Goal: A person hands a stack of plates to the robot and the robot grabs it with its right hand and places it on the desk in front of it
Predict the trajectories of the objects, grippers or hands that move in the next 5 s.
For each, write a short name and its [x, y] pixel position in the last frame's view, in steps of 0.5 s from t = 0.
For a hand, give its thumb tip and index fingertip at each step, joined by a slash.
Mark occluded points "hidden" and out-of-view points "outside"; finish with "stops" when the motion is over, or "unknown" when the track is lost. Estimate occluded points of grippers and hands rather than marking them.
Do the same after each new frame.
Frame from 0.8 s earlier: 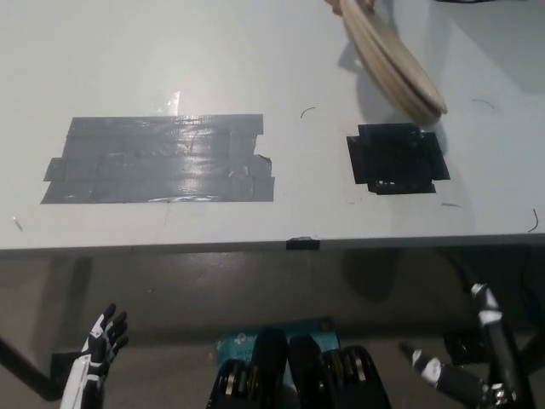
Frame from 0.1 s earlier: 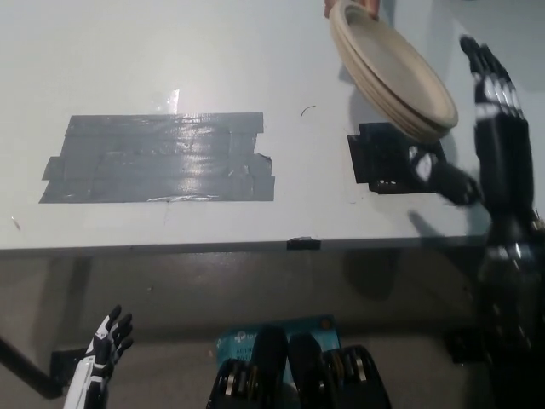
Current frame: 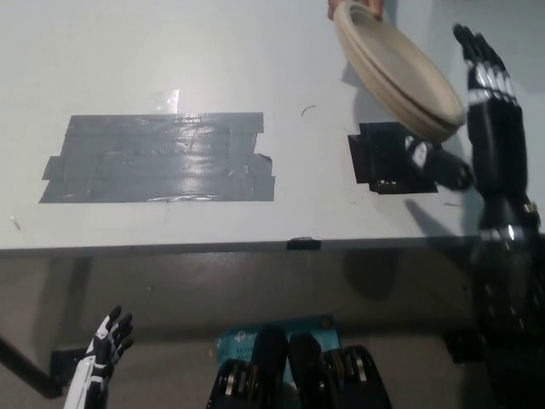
stack of beige plates: [400, 71] [416, 72] [399, 73] [397, 79] [407, 55] [415, 91] [424, 130] stops
left robot hand: [105, 340]/[119, 307] [105, 339]/[119, 306] [105, 339]/[119, 307] [107, 338]/[120, 304] [112, 336]/[124, 302] [116, 334]/[128, 301] [120, 332]/[131, 298] [122, 333]/[133, 299] [125, 335]/[135, 301] stops
right robot hand: [409, 138]/[456, 26] [368, 112]/[398, 10] [369, 101]/[371, 29] [390, 99]/[403, 72] [402, 75]/[418, 53] [412, 110]/[424, 87] [412, 156]/[419, 135] [387, 178]/[410, 122] [371, 190]/[391, 103] [361, 194]/[372, 79] [369, 283]/[376, 124]
human hand: [377, 19]/[330, 18] [392, 16]/[345, 20] [371, 26]/[329, 26] [355, 41]/[334, 56] outside outside outside outside outside outside outside

